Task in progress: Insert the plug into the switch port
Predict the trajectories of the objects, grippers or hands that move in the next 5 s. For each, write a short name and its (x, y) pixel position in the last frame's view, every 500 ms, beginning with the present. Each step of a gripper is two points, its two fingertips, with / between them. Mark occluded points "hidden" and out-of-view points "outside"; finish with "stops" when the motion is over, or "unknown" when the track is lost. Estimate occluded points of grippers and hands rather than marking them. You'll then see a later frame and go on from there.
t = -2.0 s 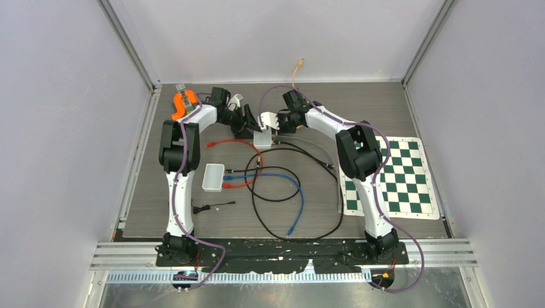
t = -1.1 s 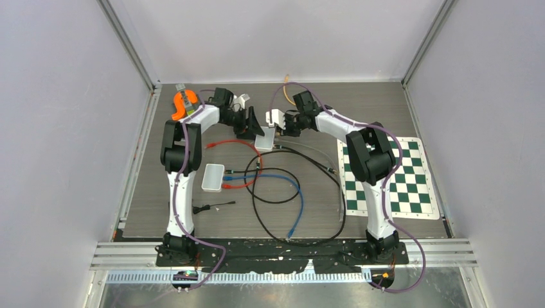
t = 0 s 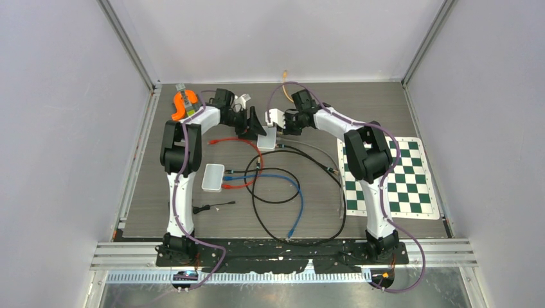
yellow ethernet cable: (292, 102) (296, 104) (303, 109) (308, 117) (309, 118) (310, 118) (308, 120) (305, 120) (305, 117) (305, 110) (302, 107)
robot's left gripper: (259, 138)/(267, 134) (259, 136)/(267, 131) (264, 126)/(270, 119) (284, 128)/(289, 122) (283, 132)/(287, 127) (285, 129)/(286, 128) (284, 132)/(285, 131) (283, 132)/(283, 131) (281, 134)/(284, 130) (253, 129)/(261, 121) (252, 131)/(259, 124)
robot's right gripper: (283, 133)/(283, 132) (286, 134)/(286, 132) (292, 133)/(293, 131) (289, 133)/(290, 131) (289, 134)/(290, 133) (288, 138)/(291, 129) (287, 140)/(290, 131) (286, 136)/(287, 133) (286, 135)/(287, 134) (293, 127)/(293, 126) (290, 130)/(290, 129)

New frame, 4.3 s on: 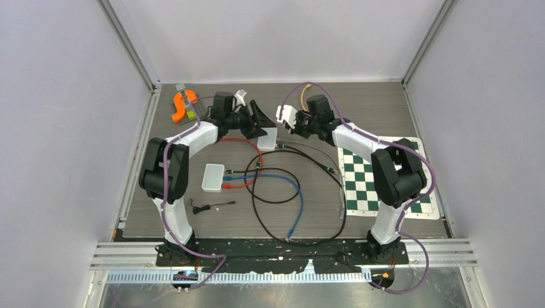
yellow ethernet cable: (307, 111) (303, 108) (299, 105) stops
robot's left gripper: (266, 133)/(275, 125) (251, 127)/(258, 120) (254, 133)/(260, 127) (257, 135)/(262, 130) (258, 135)/(263, 129) (259, 135)/(264, 129) (262, 135)/(267, 129) (263, 136)/(267, 130) (263, 136)/(267, 130) stops
robot's right gripper: (291, 129)/(292, 128) (293, 128)/(294, 127) (285, 133)/(285, 133) stops

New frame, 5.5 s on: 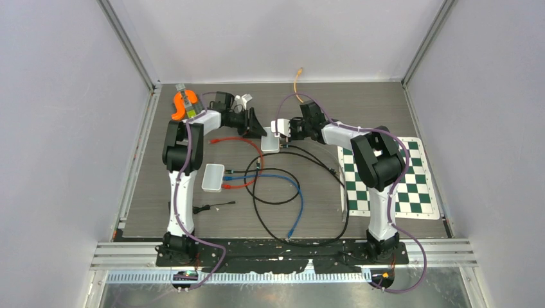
white network switch: (270, 140) (270, 140) (272, 140) (272, 141) (272, 141) (272, 141) (272, 142) (271, 137) (269, 132) (270, 126) (271, 125)
gray ethernet cable: (313, 180) (313, 180) (316, 172) (316, 172) (317, 172) (317, 172) (317, 173) (316, 174) (312, 173) stops
robot's left gripper: (265, 137)/(269, 134) (266, 138)/(270, 136) (267, 139)/(270, 137) (267, 139)/(271, 137) (267, 138)/(271, 136) (268, 137)/(272, 135) (268, 138)/(272, 137) (265, 133)/(271, 132) (264, 117)/(272, 118) (232, 114)/(247, 114) (168, 145)/(188, 133)
robot's right gripper: (283, 133)/(283, 132) (283, 133)/(283, 132) (281, 128)/(281, 127) (281, 129)/(281, 129) (281, 129)/(280, 128) (282, 130)/(282, 129) (283, 131)/(282, 130) (282, 131)/(281, 130) (284, 127)/(284, 126) (286, 121)/(287, 119) (286, 125)/(291, 111)

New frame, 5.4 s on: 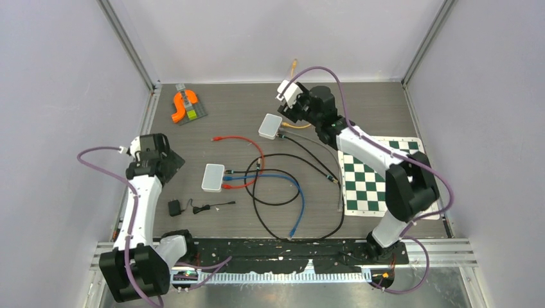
black power adapter with cord: (201, 207) (201, 207) (201, 207) (207, 205) (208, 204) (208, 204) (224, 194) (256, 178) (277, 176) (282, 179) (282, 177)
robot's left gripper: (163, 182)/(178, 165) (188, 193)/(204, 181) (200, 205)/(213, 193) (209, 209)/(219, 199) (210, 210)/(219, 197) (214, 211)/(220, 199) (228, 187)/(228, 187) (260, 161)/(261, 161) (285, 180)/(286, 181) (274, 177)/(285, 182) (235, 160)/(253, 162)
robot's right gripper: (284, 108)/(293, 94) (274, 143)/(285, 133) (286, 150)/(298, 142) (292, 153)/(304, 144) (294, 152)/(306, 144) (299, 154)/(312, 146) (305, 153)/(319, 145) (329, 139)/(345, 132) (336, 144)/(353, 137) (306, 165)/(316, 152) (286, 159)/(296, 148)

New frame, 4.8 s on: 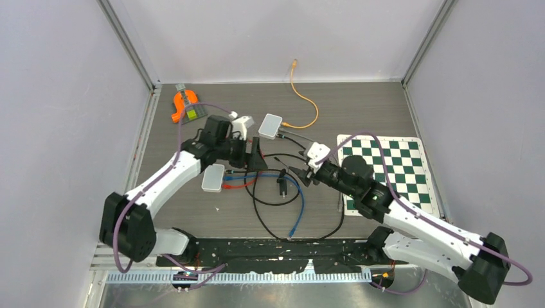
black power adapter with cord: (282, 177) (282, 176) (282, 176) (283, 176) (283, 176) (284, 166) (284, 157) (288, 155) (293, 153) (303, 148) (301, 152)
robot's left gripper: (253, 164)/(267, 167) (209, 162)/(233, 161) (196, 180)/(217, 168) (196, 192)/(212, 177) (193, 190)/(214, 177) (199, 178)/(221, 176) (202, 169)/(223, 171) (206, 170)/(225, 173) (208, 167)/(225, 169) (204, 165)/(225, 168) (207, 170)/(227, 173)
robot's right gripper: (290, 166)/(299, 152) (277, 146)/(285, 141) (281, 153)/(287, 150) (278, 159)/(283, 155) (280, 158)/(280, 158) (284, 133)/(284, 133) (291, 129)/(291, 128) (292, 125)/(292, 125) (295, 124)/(295, 123) (300, 121)/(300, 121) (302, 122)/(302, 121)

